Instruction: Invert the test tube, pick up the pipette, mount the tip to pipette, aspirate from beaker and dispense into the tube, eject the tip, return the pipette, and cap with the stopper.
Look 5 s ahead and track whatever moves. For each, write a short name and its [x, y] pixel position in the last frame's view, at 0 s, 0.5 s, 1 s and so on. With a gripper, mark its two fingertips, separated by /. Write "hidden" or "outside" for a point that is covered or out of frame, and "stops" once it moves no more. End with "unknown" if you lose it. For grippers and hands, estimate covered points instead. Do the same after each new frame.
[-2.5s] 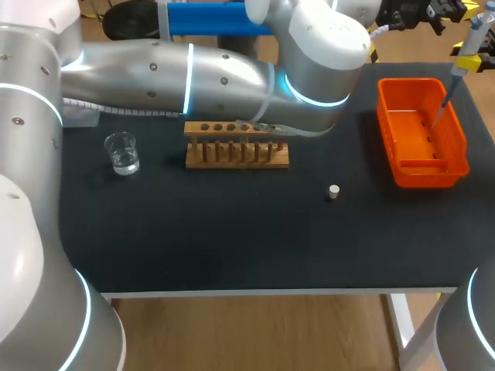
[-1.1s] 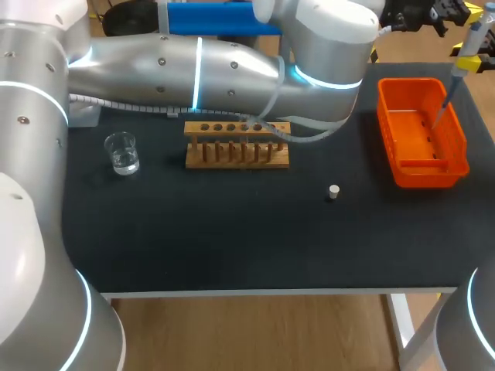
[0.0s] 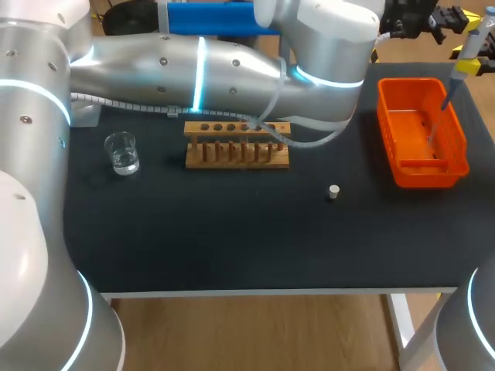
clear pipette tip: [433, 133] [423, 134] [413, 135] [405, 135] stops
robot's left gripper: [481, 21]/[481, 21] [481, 15]/[481, 15] outside outside/[472, 6] outside/[445, 14] [397, 3]/[415, 31] [365, 33]/[384, 63] [336, 59]/[352, 87] [312, 56]/[324, 85] [298, 64]/[310, 94] [286, 68]/[299, 97]

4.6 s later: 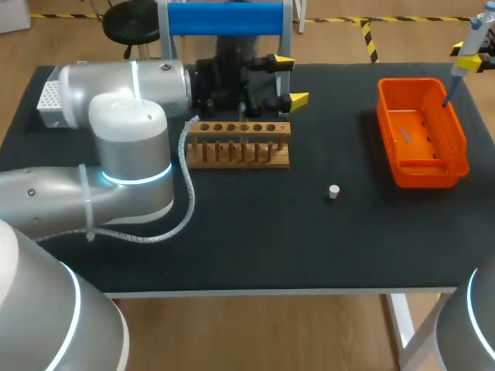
grey and blue pipette: [469, 53] [469, 53] [469, 53] [469, 53] [466, 54] [432, 66] [385, 81] [339, 93] [311, 97] [292, 94] [289, 94]
robot's left gripper: [296, 65]/[308, 94] [285, 68]/[298, 98] stops
robot's right gripper: [454, 60]/[450, 52] [454, 60]/[450, 52] [454, 60]/[450, 52] [454, 60]/[450, 52] [454, 60]/[450, 53] [418, 75]/[414, 66] [365, 93]/[362, 84] [322, 102]/[319, 93] [291, 109]/[288, 100] [277, 104]/[274, 95] [272, 105]/[270, 97]

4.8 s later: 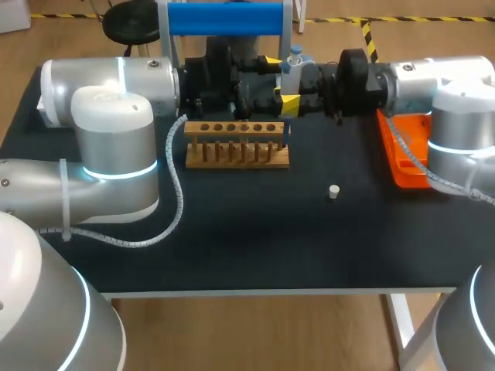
robot's left gripper: [287, 67]/[299, 96] [288, 71]/[298, 92] [292, 77]/[295, 85] stops
robot's right gripper: [274, 104]/[271, 95] [271, 105]/[269, 97] [270, 105]/[268, 97] [282, 115]/[275, 90] [317, 90]/[316, 62] [293, 49]/[300, 25] [267, 35]/[277, 14] [258, 34]/[270, 12] [255, 36]/[266, 14] stops

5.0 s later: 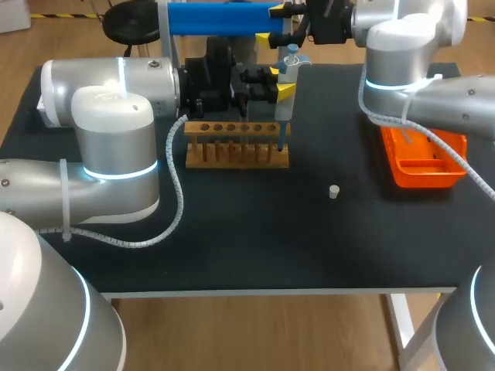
grey and blue pipette: [287, 95] [260, 88] [202, 79] [177, 66] [170, 50] [171, 40] [176, 32] [182, 27] [186, 25] [188, 23] [190, 23]
robot's left gripper: [291, 77]/[295, 85] [261, 72]/[266, 79] [200, 61]/[207, 68] [175, 46]/[183, 52] [167, 32]/[176, 37] [169, 21]/[177, 25] [173, 14]/[183, 18] [178, 9]/[188, 12] [180, 8]/[190, 10] stops

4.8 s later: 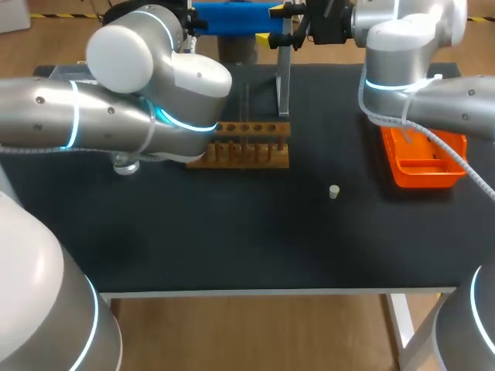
grey and blue pipette: [189, 22] [190, 23] [190, 24] [190, 27] [190, 34] stops
robot's left gripper: [181, 10]/[191, 11] [182, 12]/[191, 13] [182, 14]/[192, 15] [184, 20]/[194, 20] [182, 24]/[197, 24] [174, 15]/[210, 16] [184, 7]/[220, 15] [192, 19]/[223, 38] [198, 51]/[216, 76] [209, 63]/[220, 89] [224, 68]/[233, 93]

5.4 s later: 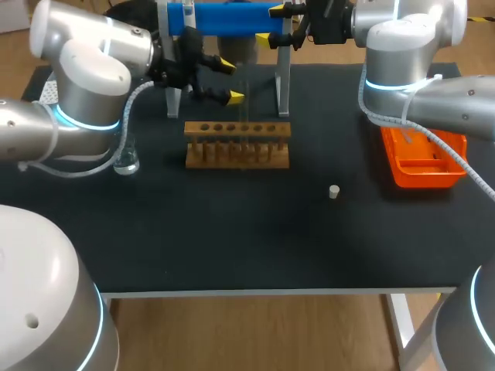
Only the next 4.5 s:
robot's left gripper: [235, 71]/[243, 96] [243, 82]/[253, 105] [248, 88]/[258, 113] [252, 91]/[261, 115] stops
robot's right gripper: [255, 37]/[266, 14] [255, 37]/[266, 14] [255, 37]/[266, 14] [255, 37]/[266, 14] [255, 37]/[266, 14] [255, 37]/[266, 14] [255, 37]/[266, 14] [255, 37]/[266, 14] [263, 40]/[275, 17] [308, 63]/[320, 37]

